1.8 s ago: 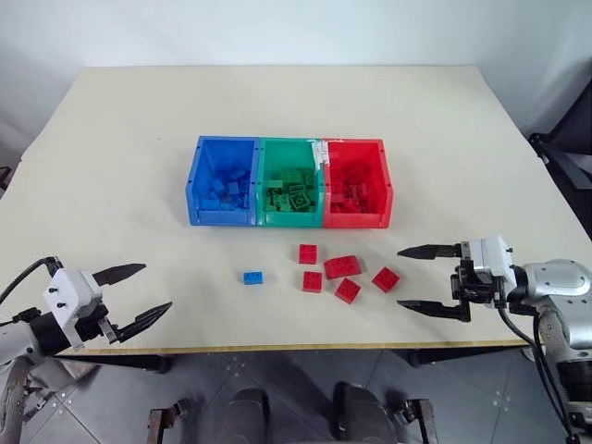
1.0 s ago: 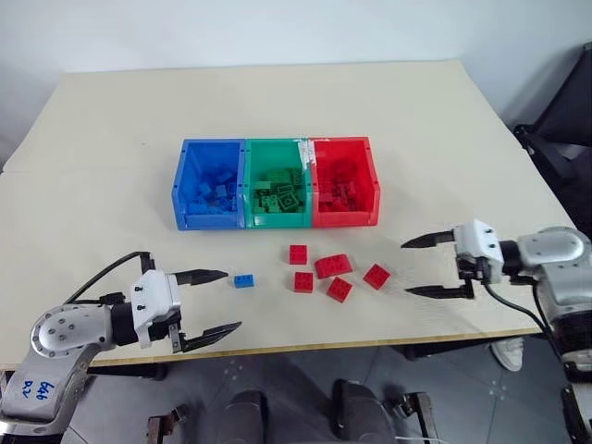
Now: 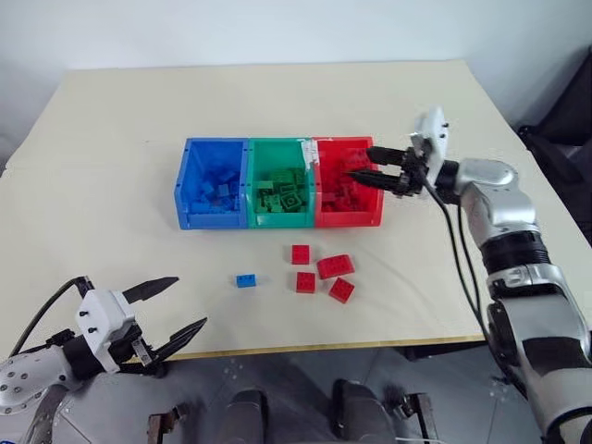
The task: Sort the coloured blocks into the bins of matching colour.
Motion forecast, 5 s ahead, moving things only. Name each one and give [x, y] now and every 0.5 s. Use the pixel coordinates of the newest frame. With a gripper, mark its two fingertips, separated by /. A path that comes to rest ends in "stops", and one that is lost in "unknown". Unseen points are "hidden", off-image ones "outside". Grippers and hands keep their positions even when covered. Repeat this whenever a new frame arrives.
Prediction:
red square block: [356, 160] [352, 171] [349, 178] stops
large curved red block: [336, 266] [336, 267] [337, 267] [336, 268] [337, 236] [345, 178] [349, 199] [347, 199] stops
red square block: [341, 290] [342, 290] [344, 290] [342, 292] [338, 295] [336, 295] [339, 296] [339, 295] [340, 287] [352, 154] [342, 165]
left gripper: [179, 278]/[207, 317] [223, 268]/[244, 311] [241, 266]/[258, 311] [224, 275]/[243, 318] [211, 275]/[232, 318] [198, 266]/[224, 307] [242, 268]/[255, 314] [235, 271]/[249, 315] [211, 286]/[228, 330] [193, 270]/[219, 310] [223, 260]/[243, 303]
right gripper: [366, 152]/[347, 173] [407, 212]/[399, 245] [404, 246]/[401, 285] [349, 249]/[347, 280] [338, 226]/[333, 246] [358, 160]/[344, 185] [425, 225]/[414, 264] [352, 270]/[349, 311] [338, 276]/[335, 297] [357, 145]/[340, 162] [392, 198]/[383, 230]

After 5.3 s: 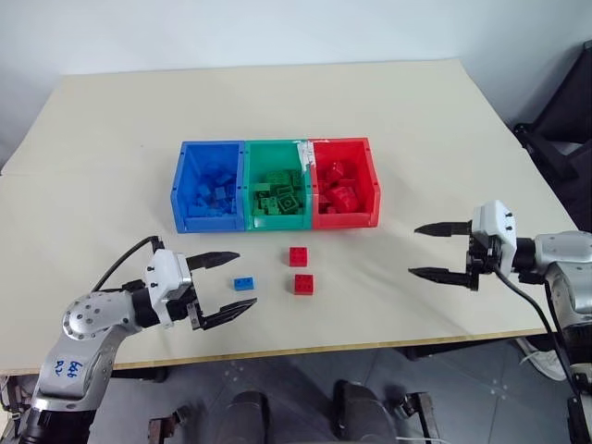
red square block: [303, 285] [305, 285] [306, 285] [320, 243] [334, 209] [345, 181] [351, 182] stops
red square block: [298, 256] [300, 256] [296, 257] [295, 257] [294, 257] [294, 257] [299, 257] [301, 254] [302, 249] [320, 226] [355, 171]
left gripper: [240, 254]/[257, 299] [203, 271]/[222, 312] [198, 276]/[219, 317] [192, 267]/[216, 306] [187, 258]/[213, 294] [203, 250]/[230, 282] [285, 246]/[310, 273] [291, 243]/[314, 264] [294, 245]/[307, 260] [309, 221]/[319, 238] [339, 153]/[351, 177]
right gripper: [413, 230]/[408, 270] [317, 265]/[315, 307] [299, 274]/[298, 295] [331, 257]/[329, 286] [363, 254]/[362, 293] [389, 252]/[388, 299] [390, 255]/[385, 303] [394, 262]/[385, 309] [398, 259]/[387, 305] [418, 251]/[398, 292] [466, 226]/[426, 256]

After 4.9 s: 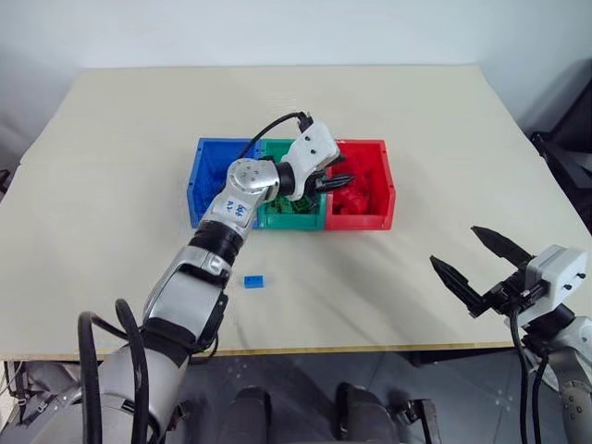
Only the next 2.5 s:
red square block: [352, 166] [362, 186] stops
small blue block: [253, 281] [249, 283] [249, 283] [249, 282] [247, 275] [241, 249]
left gripper: [345, 157]/[355, 177] [290, 158]/[309, 194] [169, 228]/[192, 268] [222, 254]/[234, 292] [236, 264]/[243, 282] [235, 246]/[241, 257]
right gripper: [471, 228]/[430, 256] [435, 224]/[403, 260] [370, 244]/[365, 292] [363, 258]/[366, 305] [367, 264]/[367, 311] [376, 255]/[370, 302]

